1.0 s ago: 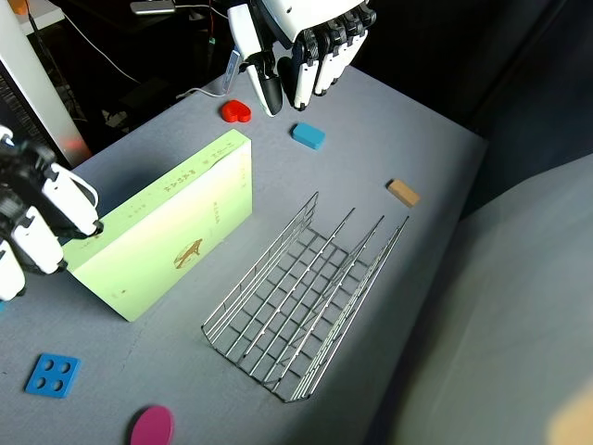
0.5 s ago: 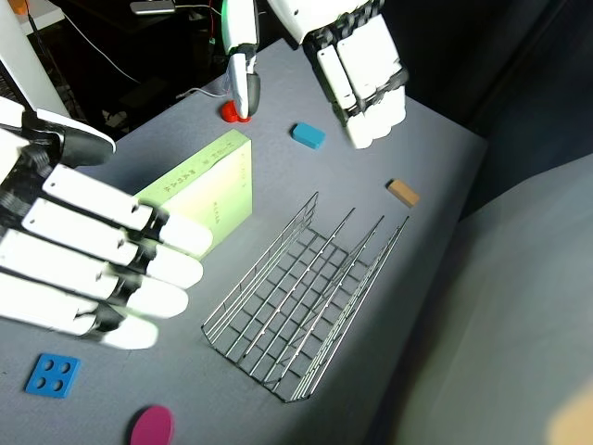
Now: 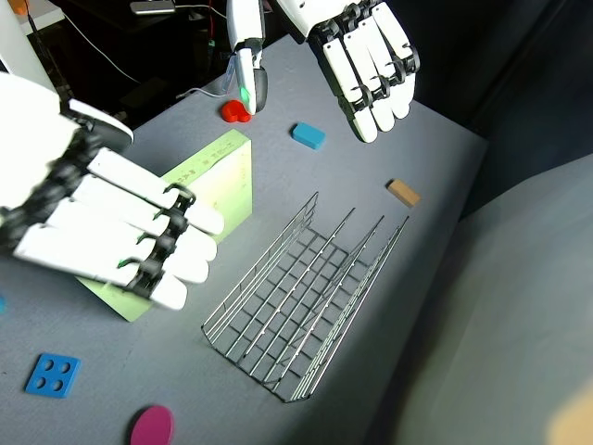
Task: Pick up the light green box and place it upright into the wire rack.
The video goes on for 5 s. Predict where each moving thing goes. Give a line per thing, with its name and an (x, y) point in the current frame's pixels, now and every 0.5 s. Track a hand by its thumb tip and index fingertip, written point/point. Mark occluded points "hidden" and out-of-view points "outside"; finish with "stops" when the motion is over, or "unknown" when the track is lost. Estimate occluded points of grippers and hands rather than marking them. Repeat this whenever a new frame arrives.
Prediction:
light green box: (161, 223) (161, 223) (161, 223) (161, 223) (159, 224) (154, 225) (157, 221) (178, 211) (231, 216) (275, 214) (284, 224)
left robot hand: (132, 141)/(222, 227) (143, 158)/(235, 196) (155, 175)/(239, 194) (162, 183)/(242, 207) (164, 186)/(234, 207) (163, 184)/(218, 198) (168, 175)/(221, 184) (194, 159)/(255, 168) (254, 162)/(312, 171) (291, 165)/(345, 176) (297, 179)/(349, 188)
right robot hand: (252, 113)/(369, 141) (277, 99)/(388, 122) (292, 92)/(397, 110) (292, 92)/(395, 110) (293, 91)/(395, 109) (295, 90)/(396, 108) (298, 89)/(398, 105) (304, 88)/(400, 103) stops

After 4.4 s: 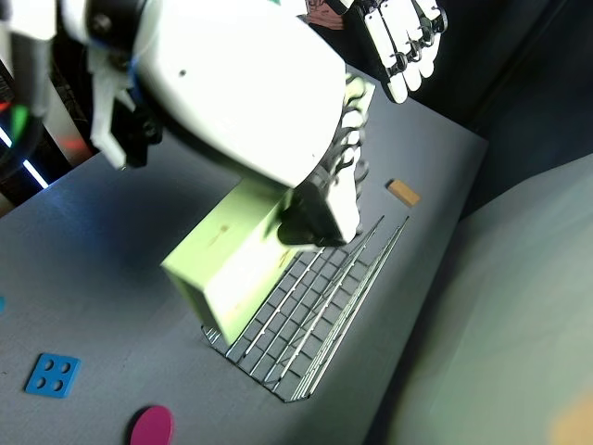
light green box: (273, 211) (282, 222) (291, 233) (287, 246) (277, 261) (280, 259) (282, 257) (278, 261) (275, 265) stops
left robot hand: (290, 162)/(344, 173) (296, 176)/(348, 186) (302, 190)/(353, 198) (296, 205)/(344, 214) (285, 221)/(330, 231) (287, 219)/(333, 228) (285, 214)/(341, 223) (274, 210)/(354, 222) (245, 203)/(352, 216) (150, 192)/(270, 204) (83, 199)/(143, 233)
right robot hand: (306, 86)/(399, 102) (307, 85)/(401, 101) (308, 84)/(402, 100) (307, 81)/(404, 96) (296, 78)/(398, 97) (287, 78)/(392, 98) (282, 78)/(388, 99) (278, 79)/(384, 101) (274, 79)/(380, 103) (283, 75)/(375, 94) (312, 66)/(351, 68)

